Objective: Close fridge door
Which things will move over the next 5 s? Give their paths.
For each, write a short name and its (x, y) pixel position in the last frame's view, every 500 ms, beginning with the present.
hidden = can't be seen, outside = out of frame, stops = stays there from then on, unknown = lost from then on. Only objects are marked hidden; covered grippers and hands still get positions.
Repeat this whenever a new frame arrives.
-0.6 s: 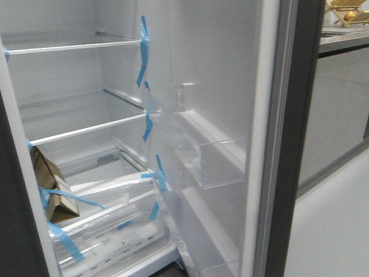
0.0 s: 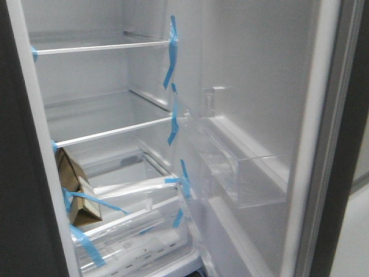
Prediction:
dark gray fridge door: (271, 138) (291, 140) (303, 141) (303, 141) (303, 141) (303, 141) (303, 141) (303, 141) (303, 141) (301, 141) (270, 140)

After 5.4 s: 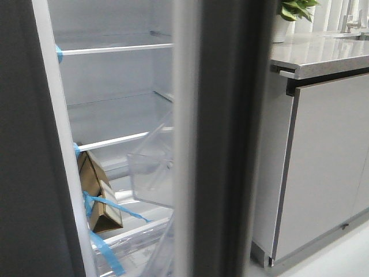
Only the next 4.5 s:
dark gray fridge door: (217, 138) (178, 137) (159, 137) (155, 137) (150, 137) (147, 137) stops

